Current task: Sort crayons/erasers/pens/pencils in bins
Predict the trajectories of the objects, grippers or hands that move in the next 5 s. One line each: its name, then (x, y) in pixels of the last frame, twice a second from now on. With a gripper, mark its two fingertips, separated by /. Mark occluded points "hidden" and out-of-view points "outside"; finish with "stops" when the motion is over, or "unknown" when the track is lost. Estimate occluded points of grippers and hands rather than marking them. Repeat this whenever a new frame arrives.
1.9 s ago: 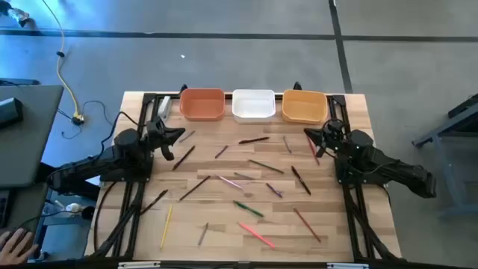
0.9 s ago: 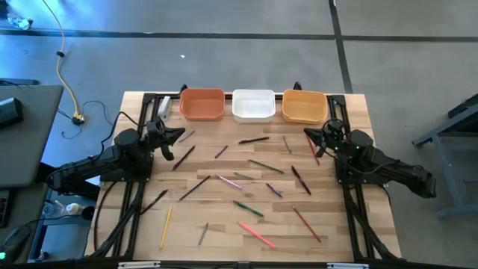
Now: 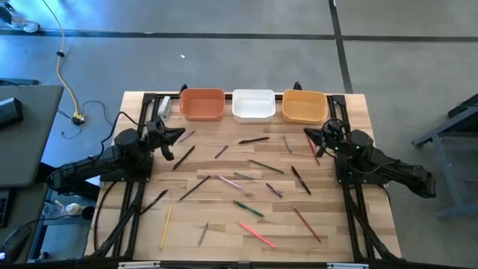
red pencil: (313, 149) (313, 149) (313, 149) (313, 149) (313, 149) (313, 149) (313, 148) (312, 147) (297, 146) (264, 111) (255, 107)
robot's right gripper: (304, 129)/(304, 129) (311, 123)/(311, 123) (301, 127)/(301, 127) (308, 140)/(308, 140) (311, 148)/(311, 148) (313, 149)/(317, 148) (311, 149)/(314, 148) (311, 149)/(312, 149) (293, 145)/(293, 144) (264, 112)/(265, 112) (251, 101)/(251, 100)

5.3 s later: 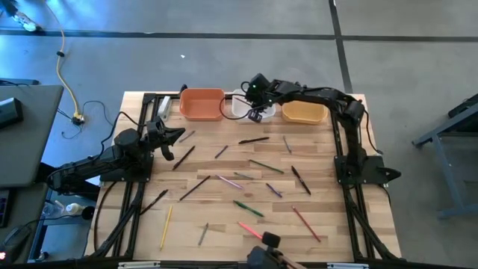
robot's right gripper: (253, 107)/(253, 107) (257, 108)/(257, 107) (256, 110)/(257, 109) (256, 104)/(257, 101) (249, 101)/(249, 101) (260, 108)/(260, 108) (264, 114)/(264, 114) stops

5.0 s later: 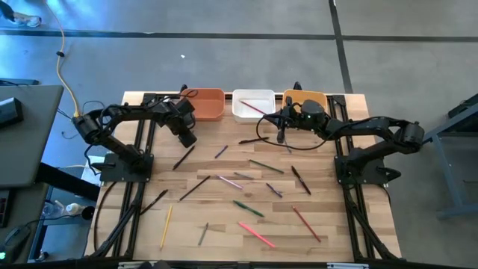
gray crayon: hidden (190, 139) (199, 138) (219, 131) (225, 130) (227, 130) (229, 129) (230, 128) (232, 128) stops
robot's left gripper: (186, 136)/(187, 138) (189, 141)/(190, 142) (199, 138)/(199, 139) (222, 130)/(222, 131) (227, 131)/(227, 132) (228, 130)/(228, 130) (229, 127)/(229, 128) (234, 128)/(234, 128) (234, 128)/(234, 128) (234, 127)/(234, 128) (233, 124)/(233, 125)
robot's right gripper: (263, 117)/(263, 117) (263, 117)/(263, 117) (263, 120)/(263, 120) (251, 130)/(251, 130) (238, 129)/(239, 125) (231, 127)/(231, 121) (230, 124)/(231, 119) (230, 123)/(231, 120) (230, 122)/(231, 120) (231, 122)/(231, 118) (232, 119)/(232, 116)

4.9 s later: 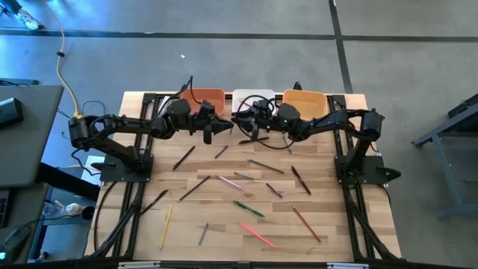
gray crayon: (232, 125) (233, 123) (242, 118) (264, 107) hidden hidden hidden hidden (308, 105) stops
robot's left gripper: (233, 124)/(233, 125) (233, 124)/(233, 124) (231, 122)/(231, 125) (224, 128)/(224, 128) (220, 131)/(220, 131) (220, 132)/(220, 132) (219, 130)/(219, 130) (219, 128)/(219, 128) (220, 131)/(220, 131) stops
robot's right gripper: (232, 119)/(232, 115) (232, 118)/(232, 118) (235, 112)/(235, 111) (269, 102)/(269, 102) (301, 101)/(301, 100) (302, 107)/(302, 106) (302, 106)/(305, 103) (291, 101)/(291, 100) (287, 124)/(287, 124) (298, 152)/(298, 152) (300, 175)/(305, 172)

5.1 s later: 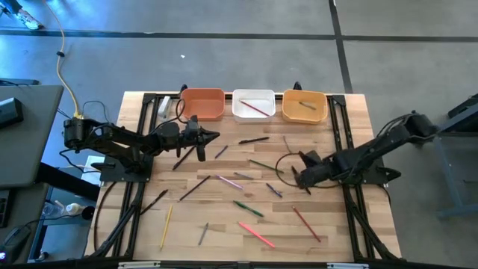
black pen: (301, 180) (295, 177) (289, 175) (282, 169) (270, 153) (257, 137) (250, 134) (248, 138) (243, 132) (236, 123) (219, 111)
robot's left gripper: (220, 134)/(220, 134) (220, 135)/(220, 135) (219, 133)/(219, 133) (219, 132)/(219, 132) (228, 133)/(228, 133) (245, 130)/(246, 135) (246, 125)/(248, 132) (250, 122)/(251, 129) (251, 127)/(251, 129) (244, 118)/(244, 119) (216, 94)/(217, 96)
robot's right gripper: (301, 177)/(306, 174) (305, 187)/(310, 184) (304, 187)/(306, 186) (281, 175)/(281, 175) (263, 145)/(263, 144) (256, 142)/(256, 141) (250, 143)/(250, 143) (248, 148)/(248, 147) (248, 148)/(247, 146) (248, 149)/(247, 141) (248, 148)/(247, 146)

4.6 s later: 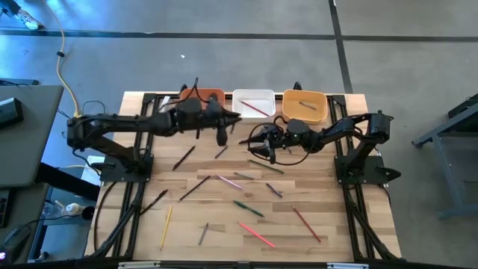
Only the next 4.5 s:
black pen: (235, 121) (215, 108) (204, 101) (203, 103) stops
robot's left gripper: (239, 114)/(239, 115) (214, 93)/(215, 94) (211, 94)/(212, 95) (211, 96)/(212, 98) (210, 89)/(212, 92) (222, 120)/(222, 120) (219, 161)/(219, 161) (199, 178)/(200, 181) (189, 189)/(192, 194) (189, 190)/(190, 191)
robot's right gripper: (248, 149)/(247, 142) (247, 147)/(247, 147) (247, 147)/(247, 147) (247, 147)/(247, 147) (248, 147)/(248, 147) (252, 141)/(252, 141) (257, 146)/(257, 146) stops

